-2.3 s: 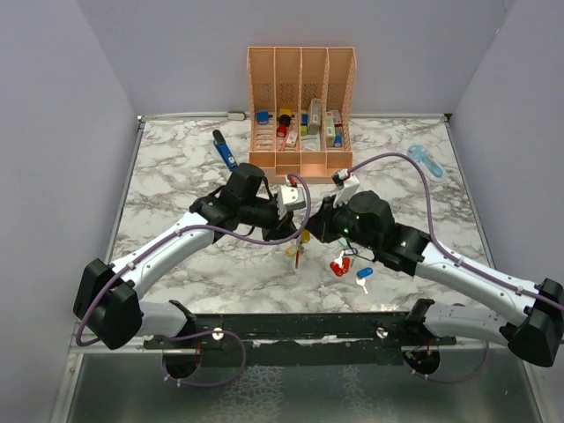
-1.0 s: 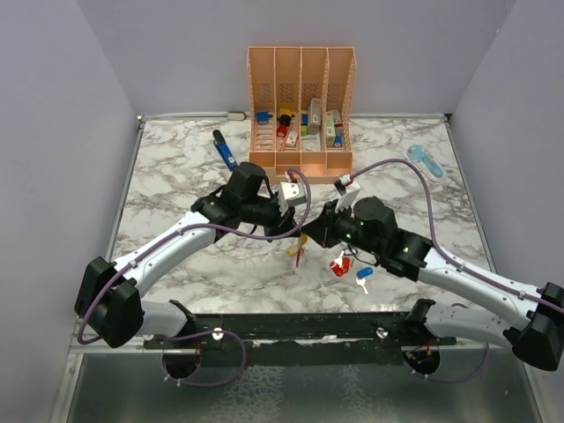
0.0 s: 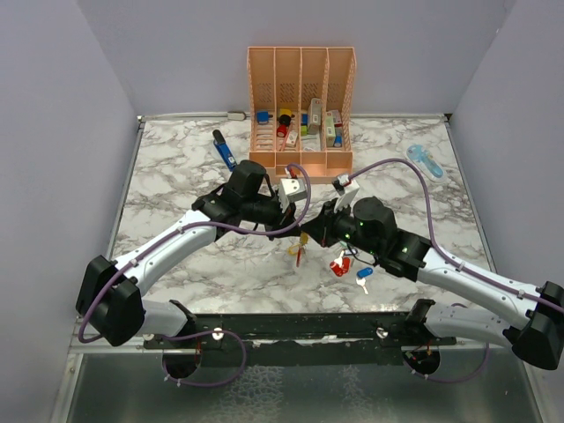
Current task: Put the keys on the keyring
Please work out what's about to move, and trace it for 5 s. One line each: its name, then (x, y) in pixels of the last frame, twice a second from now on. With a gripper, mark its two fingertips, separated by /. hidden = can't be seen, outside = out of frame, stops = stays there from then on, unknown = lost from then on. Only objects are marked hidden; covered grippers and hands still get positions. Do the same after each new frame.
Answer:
metal keyring with red handle: (300, 248) (300, 248) (300, 248) (301, 248) (303, 248) (304, 248) (305, 246) (308, 247) (310, 255) (310, 258) (309, 260)
key with yellow tag: (293, 251) (293, 250) (294, 250) (294, 250) (295, 250) (297, 250) (300, 249) (305, 248) (305, 257) stops
second key with yellow tag: (304, 237) (305, 236) (306, 236) (306, 235) (308, 234) (309, 233) (311, 234) (312, 237) (313, 245) (313, 249) (312, 250)
robot's left gripper: (303, 233)/(303, 234) (303, 234)/(303, 234) (303, 234)/(303, 234) (304, 233)/(304, 234) (305, 234)/(305, 235) (305, 234)/(305, 234) (306, 231)/(307, 231) (308, 232)/(308, 232) (309, 240)/(309, 240) stops
robot's right gripper: (302, 225)/(303, 225) (304, 223)/(305, 223) (305, 222)/(306, 222) (306, 221)/(307, 221) (309, 220)/(310, 220) (310, 220)/(311, 220) (313, 224)/(314, 223) (324, 223)/(330, 221) (314, 233)/(317, 229) (307, 237)/(309, 233) (307, 238)/(309, 235)

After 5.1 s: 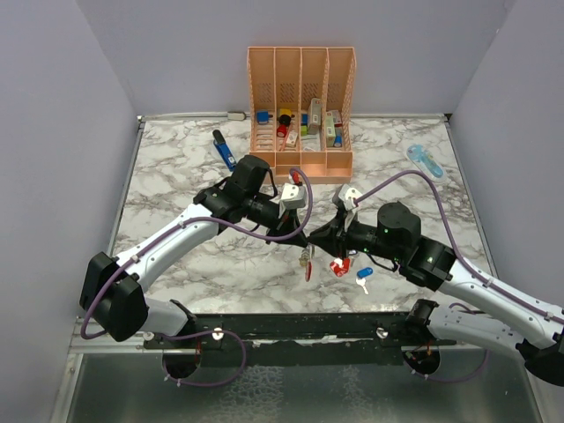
metal keyring with red handle: (308, 260) (307, 261) (306, 260) (305, 261) (303, 261) (303, 260) (304, 260) (305, 259) (308, 246) (312, 230) (313, 220)
key with yellow tag: (303, 260) (303, 261) (305, 261) (308, 261) (309, 263) (308, 263) (307, 261) (307, 262) (313, 256) (320, 247) (317, 239)
second key with yellow tag: (312, 250) (311, 251) (311, 252) (311, 253) (311, 254) (310, 254) (310, 253) (309, 251) (310, 239) (311, 224) (312, 213)
robot's left gripper: (309, 244)/(308, 245) (308, 245)/(308, 246) (308, 245)/(308, 246) (307, 246)/(307, 247) (307, 246)/(307, 247) (307, 246)/(307, 247) (307, 246)/(307, 247) (307, 245)/(307, 246) (296, 201)/(297, 209) (299, 187)/(301, 193) (301, 213)/(302, 218)
robot's right gripper: (308, 238)/(309, 235) (307, 239)/(309, 235) (309, 240)/(311, 237) (307, 242)/(309, 238) (308, 241)/(310, 237) (308, 241)/(310, 236) (308, 239)/(310, 235) (308, 238)/(309, 237) (316, 227)/(318, 227) (322, 210)/(323, 211) (323, 205)/(324, 206)

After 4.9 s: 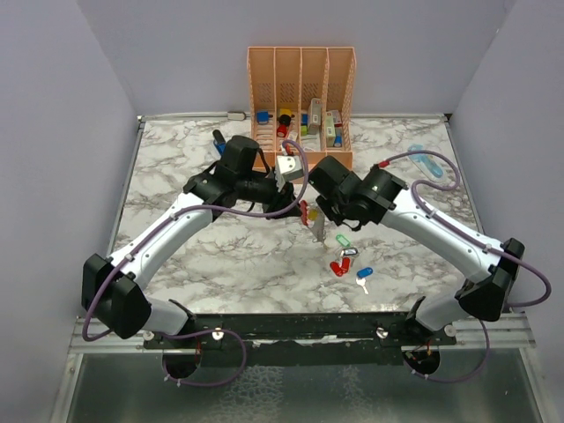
metal keyring with red handle: (313, 220) (311, 217) (309, 219) (306, 219) (304, 220) (308, 222) (307, 222) (299, 222) (302, 222) stops
key with yellow tag: (317, 239) (316, 240) (309, 243) (304, 242) (303, 242) (313, 243) (312, 244) (300, 244) (303, 243) (304, 244) (309, 242)
second key with yellow tag: (313, 214) (308, 209) hidden hidden hidden (301, 216) stops
robot's left gripper: (302, 208)/(303, 213) (303, 210)/(305, 221) (305, 210)/(306, 219) (300, 204)/(302, 209) (301, 195)/(303, 204) (303, 204)/(303, 211) (300, 203)/(301, 210) (299, 202)/(300, 206) (299, 204)/(300, 205) (298, 201)/(298, 204) (297, 201)/(298, 205)
robot's right gripper: (322, 205)/(323, 206) (316, 198)/(317, 200) (310, 199)/(310, 200) stops

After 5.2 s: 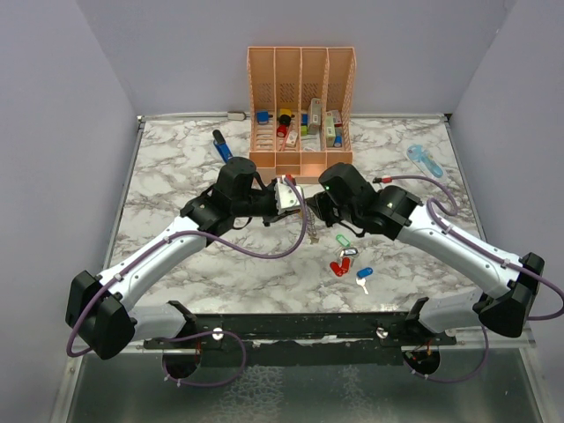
metal keyring with red handle: (308, 220) (300, 221) (300, 222) (302, 227) (303, 233) (303, 240) (306, 247) (307, 248) (311, 249) (320, 248) (321, 245)
key with yellow tag: (314, 240) (300, 241) (300, 243) (298, 250) (296, 257) (296, 265) (301, 274) (302, 272) (303, 273) (308, 271) (311, 268)
robot's left gripper: (300, 205)/(300, 211) (302, 201)/(304, 210) (303, 204)/(303, 205) (300, 213)/(300, 214) (302, 226)/(302, 227) (304, 231)/(303, 232) (308, 237)/(308, 237) (309, 238)/(309, 238) (309, 239)/(309, 239) (315, 231)/(311, 240) (325, 215)/(319, 229)
robot's right gripper: (309, 200)/(309, 202) (305, 200)/(305, 201) (305, 200)/(305, 201) (319, 196)/(325, 215) (332, 211)/(350, 205) (321, 237)/(325, 230) (312, 241)/(315, 236) (311, 239)/(313, 235) (309, 238)/(310, 236) (327, 238)/(327, 236) (326, 229)/(327, 228)

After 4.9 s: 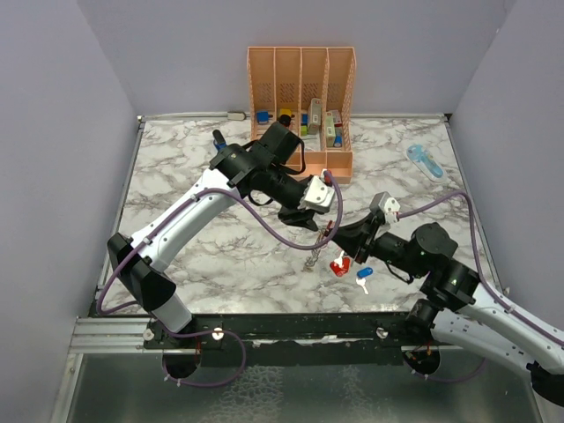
metal keyring with red handle: (320, 244) (324, 246) (319, 241) (326, 245) (336, 259) (337, 256) (333, 259) (332, 258) (322, 237) (308, 217) (304, 227)
key with yellow tag: (308, 267) (317, 268) (305, 259) (313, 262) (339, 283) (339, 280) (328, 286) (321, 285) (316, 259) (305, 232) (281, 218)
second key with yellow tag: hidden (321, 232) (325, 231) (329, 235) (332, 250) (332, 247) hidden hidden (317, 229) (306, 215) (315, 233)
robot's left gripper: (324, 216)/(319, 230) (325, 216)/(320, 228) (327, 219)/(323, 231) (328, 218)/(324, 229) (336, 222)/(331, 233) (332, 240)/(326, 250) (331, 242)/(325, 253) (328, 243)/(326, 247) (295, 183)/(295, 206) (262, 144)/(271, 166) (258, 148)/(269, 168)
robot's right gripper: (326, 231)/(327, 230) (327, 223)/(327, 222) (329, 224)/(329, 223) (342, 231)/(343, 230) (336, 237)/(337, 236) (337, 234)/(337, 233) (336, 234)/(336, 233) (338, 236)/(338, 234) (333, 218)/(334, 218) (299, 193)/(300, 192) (317, 239)/(319, 239)

